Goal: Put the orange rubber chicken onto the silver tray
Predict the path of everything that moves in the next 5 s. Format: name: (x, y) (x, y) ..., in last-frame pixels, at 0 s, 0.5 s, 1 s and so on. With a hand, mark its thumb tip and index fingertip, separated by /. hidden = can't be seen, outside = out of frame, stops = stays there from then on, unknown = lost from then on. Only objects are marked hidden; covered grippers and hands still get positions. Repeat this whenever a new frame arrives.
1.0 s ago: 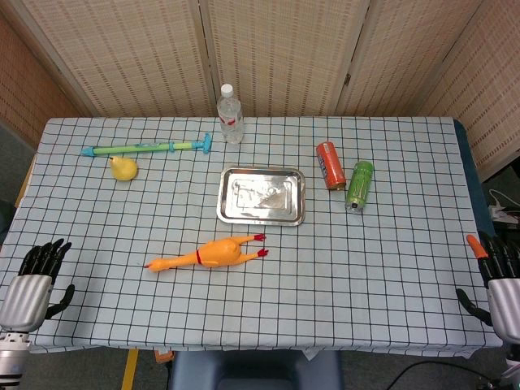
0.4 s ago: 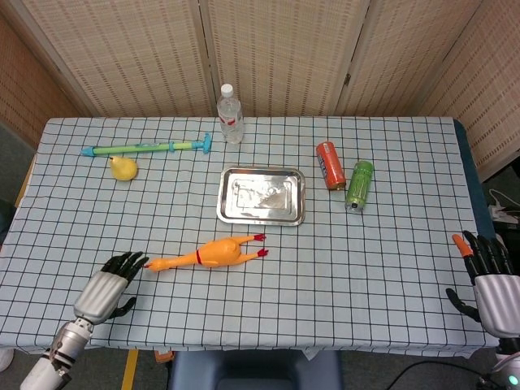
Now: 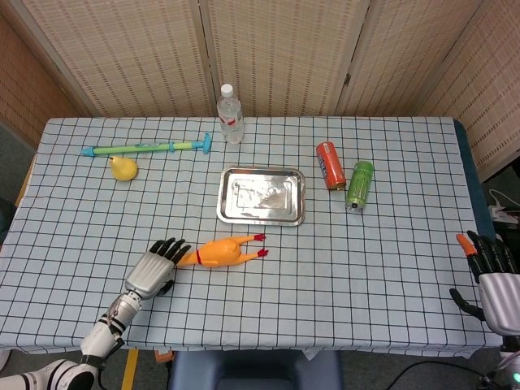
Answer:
orange rubber chicken: (213, 254) (213, 254) (215, 253) (223, 259) (249, 274) (271, 281) (283, 280) stops
left robot hand: (172, 282)/(189, 246) (184, 271)/(196, 243) (186, 262)/(192, 245) (192, 268)/(197, 253) (215, 282)/(222, 266) (235, 287)/(243, 271) (248, 286)/(255, 271) stops
right robot hand: (452, 290)/(458, 236) (456, 287)/(464, 233) (456, 287)/(465, 232) (428, 290)/(427, 233) (370, 284)/(350, 227) (338, 295)/(311, 245) (319, 300)/(292, 256) (310, 298)/(285, 262) (309, 294)/(285, 258) (310, 294)/(286, 250) (313, 305)/(283, 256)

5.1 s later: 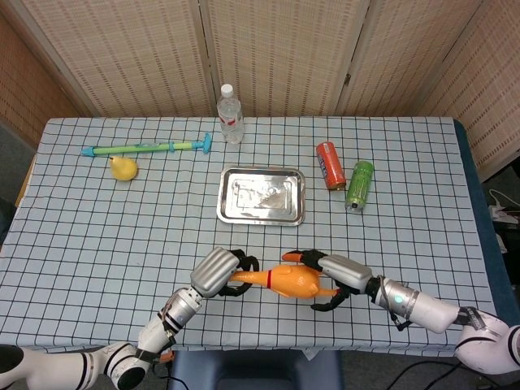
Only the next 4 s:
orange rubber chicken: (286, 280) (285, 279) (286, 279) (282, 272) (268, 243) (252, 202) (251, 192) (259, 192) (259, 193)
left robot hand: (249, 284)/(257, 269) (250, 283)/(257, 268) (247, 282)/(254, 267) (235, 272)/(243, 257) (222, 243)/(229, 229) (210, 210)/(213, 196) (213, 205)/(215, 165) (227, 210)/(230, 171) (239, 219)/(244, 180)
right robot hand: (313, 307)/(283, 257) (304, 298)/(279, 260) (310, 297)/(287, 256) (343, 286)/(322, 232) (389, 289)/(381, 229) (411, 289)/(407, 231) (419, 288)/(417, 229) (422, 291)/(422, 232) (427, 289)/(427, 231)

